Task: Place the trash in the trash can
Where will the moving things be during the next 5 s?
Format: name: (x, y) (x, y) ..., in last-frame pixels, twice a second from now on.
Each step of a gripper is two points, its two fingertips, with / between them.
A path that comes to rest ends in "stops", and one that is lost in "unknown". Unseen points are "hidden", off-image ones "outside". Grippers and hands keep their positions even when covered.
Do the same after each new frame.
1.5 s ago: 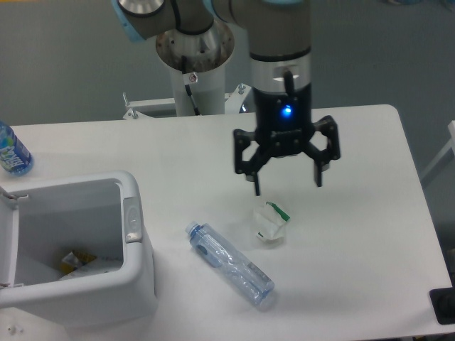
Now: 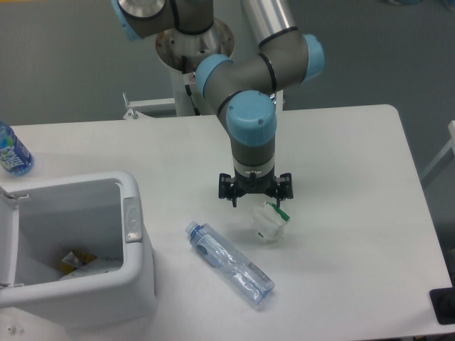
crumpled white and green wrapper: (271, 222) (271, 223) (272, 226) (280, 234) (295, 250) (223, 229) (107, 227) (104, 253) (105, 259) stops
gripper: (277, 203)/(237, 202) (286, 219)/(248, 219) (268, 221)/(266, 221) (278, 223)/(278, 223) (296, 233)/(296, 233) (229, 199)/(229, 199) (81, 191)/(81, 191) (96, 204)/(30, 190) (227, 223)/(178, 230) (269, 261)/(232, 278) (276, 272)/(242, 290)

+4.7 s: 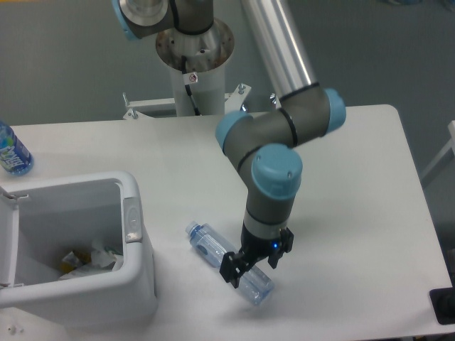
clear plastic bottle: (231, 264) (231, 264) (231, 264) (236, 259) (239, 254) (240, 250) (249, 242) (256, 233) (170, 218) (103, 225) (73, 259)
gripper: (272, 266)/(237, 284) (279, 276)/(245, 295) (273, 280)/(239, 298) (272, 281)/(243, 298) (269, 283)/(247, 296) (269, 278)/(247, 290) (283, 277)/(259, 289) (297, 255)/(264, 265) (212, 225)/(165, 225) (97, 241)/(46, 235) (84, 274)/(24, 265)

